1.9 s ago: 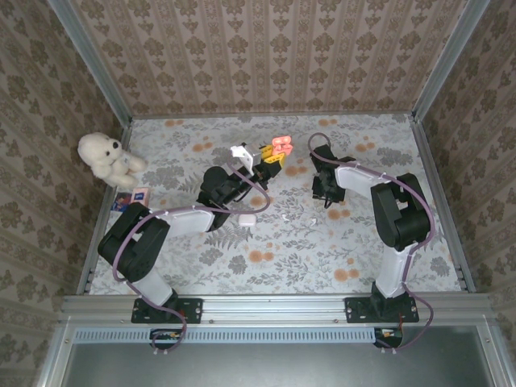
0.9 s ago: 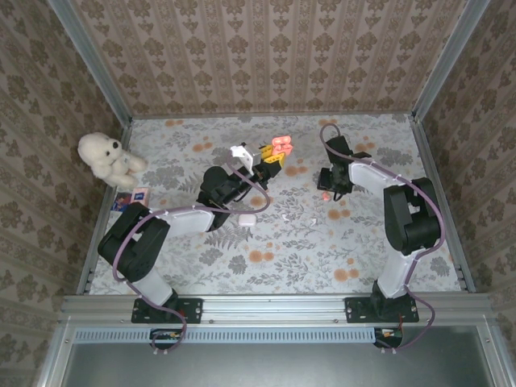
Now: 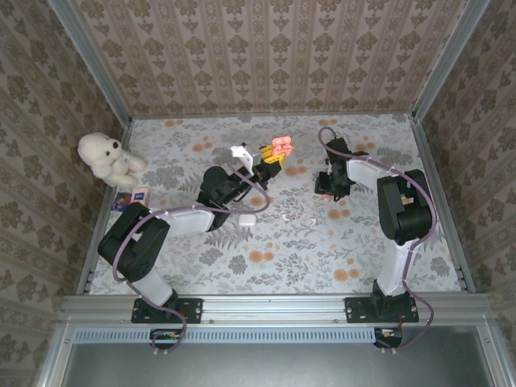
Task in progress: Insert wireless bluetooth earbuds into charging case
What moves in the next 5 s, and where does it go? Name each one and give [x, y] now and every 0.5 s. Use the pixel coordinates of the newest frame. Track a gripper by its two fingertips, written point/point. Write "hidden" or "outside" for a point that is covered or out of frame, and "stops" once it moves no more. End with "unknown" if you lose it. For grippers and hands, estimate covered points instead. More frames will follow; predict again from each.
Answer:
robot's right gripper: [320, 192]/[330, 193] [317, 194]/[324, 194] [318, 197]/[321, 198] [335, 196]/[337, 196] [342, 202]/[344, 202] [335, 205]/[341, 208] [332, 204]/[344, 210] [330, 210]/[342, 215] [330, 205]/[341, 210] [326, 206]/[333, 209] [322, 199]/[334, 202]

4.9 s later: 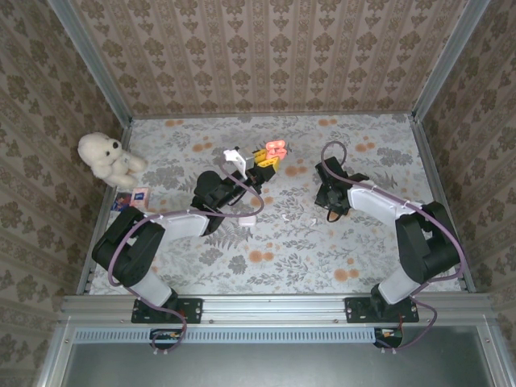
pink charging case: [276, 149] [275, 149] [274, 148] [274, 148] [274, 148] [275, 149] [275, 150] [276, 153] [277, 155] [283, 158] [295, 155]
pink earbud: hidden hidden hidden hidden hidden hidden hidden hidden [324, 182] [319, 167] [315, 153]
robot's left gripper: [274, 152]/[278, 156] [273, 151]/[276, 155] [273, 151]/[276, 155] [273, 151]/[276, 155] [273, 151]/[276, 155] [273, 151]/[276, 155] [273, 151]/[276, 155] [273, 152]/[276, 156] [275, 156]/[278, 159] [281, 161]/[284, 165] [293, 157]/[296, 161]
robot's right gripper: [323, 200]/[334, 205] [326, 198]/[338, 199] [331, 204]/[343, 206] [330, 205]/[341, 206] [331, 204]/[338, 205] [332, 203]/[337, 204] [328, 205]/[331, 206] [325, 191]/[329, 193] [324, 176]/[327, 178] [321, 158]/[324, 160] [317, 146]/[319, 148]

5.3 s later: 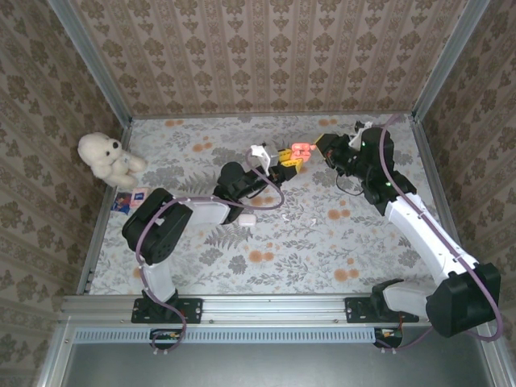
robot's right gripper: [316, 140]/[317, 143] [318, 135]/[319, 138] [320, 134]/[320, 137] [319, 140]/[320, 143] [319, 138]/[319, 141] [318, 138]/[319, 141] [321, 140]/[322, 144] [320, 140]/[321, 145] [323, 136]/[326, 143] [323, 140]/[331, 147] [312, 143]/[321, 150]

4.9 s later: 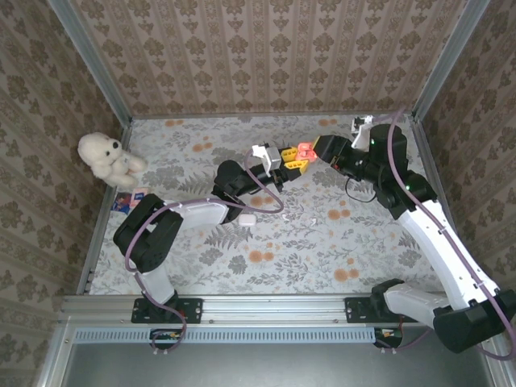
pink charging case: [306, 152] [306, 153] [306, 153] [306, 153] [306, 153] [306, 153] [306, 154] [304, 156] [292, 147] [279, 156] [267, 169]
robot's left gripper: [306, 153]/[308, 159] [306, 155]/[308, 160] [305, 154]/[307, 159] [304, 154]/[307, 159] [304, 155]/[306, 160] [304, 155]/[306, 160] [304, 156]/[306, 161] [301, 153]/[303, 158] [295, 146]/[298, 150] [273, 153]/[275, 153] [267, 169]/[270, 167]
robot's right gripper: [313, 144]/[322, 150] [310, 143]/[318, 149] [307, 143]/[315, 148] [312, 143]/[320, 149] [308, 146]/[316, 151] [311, 128]/[320, 133] [293, 122]/[303, 127] [294, 138]/[303, 142] [308, 145]/[318, 150] [316, 174]/[326, 180] [313, 172]/[323, 178]

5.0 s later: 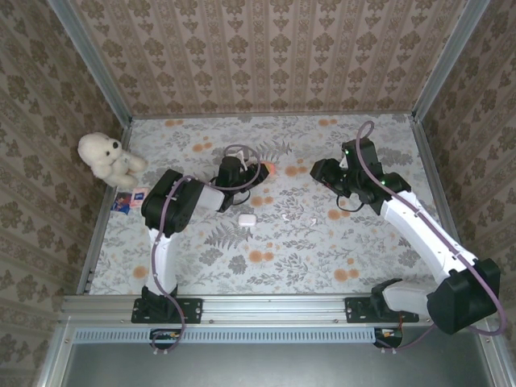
white charging case: [248, 220] [248, 220] [248, 220] hidden hidden hidden [275, 182] [277, 181] stops
robot's left gripper: [267, 168]/[270, 167] [253, 171]/[266, 164] [202, 149]/[222, 138] [164, 167]/[183, 148] [165, 172]/[183, 152] [192, 169]/[212, 156] [237, 177]/[251, 174] [262, 175]/[269, 174] [273, 174]/[279, 173] [276, 173]/[281, 172] [278, 174]/[282, 173]
robot's right gripper: [313, 171]/[323, 178] [296, 177]/[310, 183] [255, 210]/[274, 211] [238, 217]/[257, 218] [240, 219]/[256, 220] [256, 203]/[272, 208] [278, 171]/[290, 182] [276, 168]/[286, 181] stops

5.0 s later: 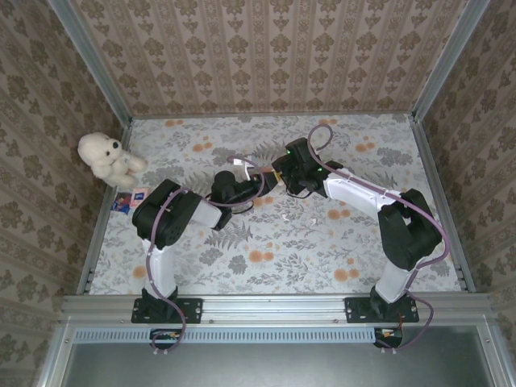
white charging case: [280, 179] [281, 178] [277, 174] [275, 171] [276, 172] [278, 170] [280, 167] [282, 164] [282, 160] stops
robot's left gripper: [278, 174]/[282, 173] [281, 173]/[283, 173] [269, 169]/[270, 168] [274, 171]/[275, 171] [277, 171]/[277, 170] [277, 170]/[278, 169] [278, 163]/[278, 163] [281, 162]/[281, 162] [281, 159]/[281, 159] [281, 156]/[281, 156] [280, 154]/[281, 154]
robot's right gripper: [276, 168]/[285, 181] [278, 165]/[288, 181] [296, 157]/[310, 165] [281, 173]/[295, 174] [280, 176]/[294, 177] [294, 176]/[306, 179] [291, 166]/[298, 170] [289, 162]/[294, 166] [288, 163]/[291, 167] [287, 157]/[288, 161] [287, 157]/[288, 158]

